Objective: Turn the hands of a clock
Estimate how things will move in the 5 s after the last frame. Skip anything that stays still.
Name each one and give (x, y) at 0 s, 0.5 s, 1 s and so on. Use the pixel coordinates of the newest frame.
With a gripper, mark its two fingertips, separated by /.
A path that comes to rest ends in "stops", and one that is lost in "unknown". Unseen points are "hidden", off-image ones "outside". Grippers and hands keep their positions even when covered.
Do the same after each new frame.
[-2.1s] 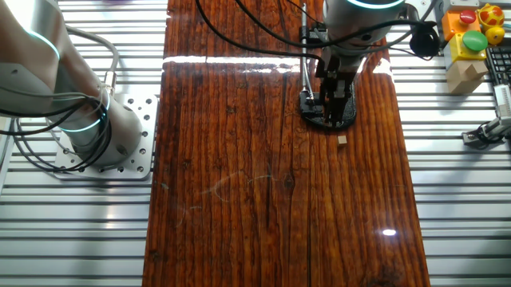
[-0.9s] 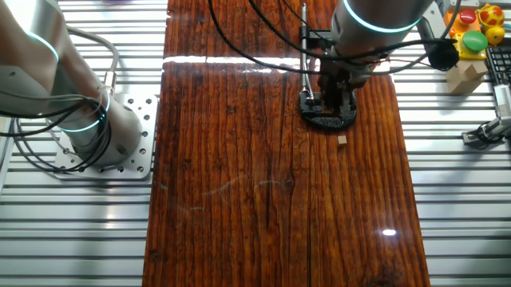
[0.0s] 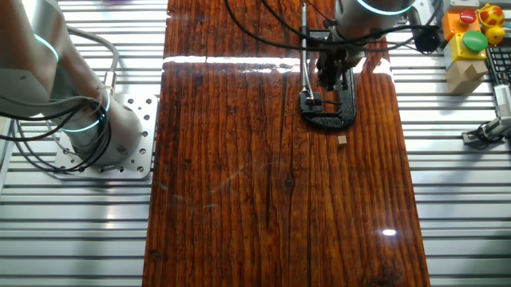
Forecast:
gripper: (320, 85)/(320, 85) (317, 84)/(317, 84) (317, 85)/(317, 85) (317, 85)/(317, 85) (317, 84)/(317, 84) (312, 76)/(312, 76) (304, 67)/(304, 67) stops

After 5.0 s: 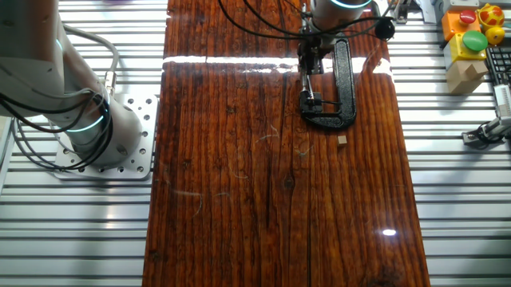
gripper: (302, 71)/(302, 71) (304, 70)/(304, 70) (305, 71)/(305, 71) (307, 71)/(307, 71) (308, 72)/(308, 72) (308, 71)/(308, 71) (309, 71)/(309, 71) (311, 71)/(311, 71) (311, 71)/(311, 71) (313, 73)/(313, 73) (315, 75)/(315, 75)

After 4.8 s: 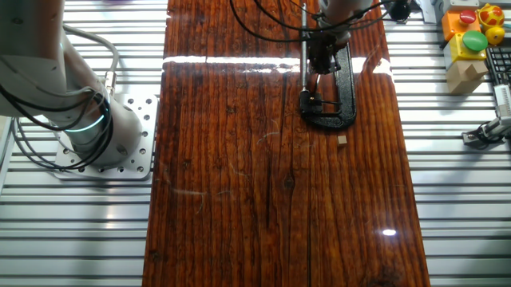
silver clock hand: (317, 83) (318, 84) (320, 85) (322, 87) (324, 89) (325, 91) (325, 93) (326, 95) (327, 97) stops
gripper: (314, 74)/(314, 74) (317, 77)/(317, 77) (319, 79)/(319, 79) (322, 82)/(322, 82) (325, 85)/(325, 85) (327, 88)/(327, 88) (328, 89)/(328, 89) (329, 92)/(329, 92) (329, 94)/(329, 94) stops

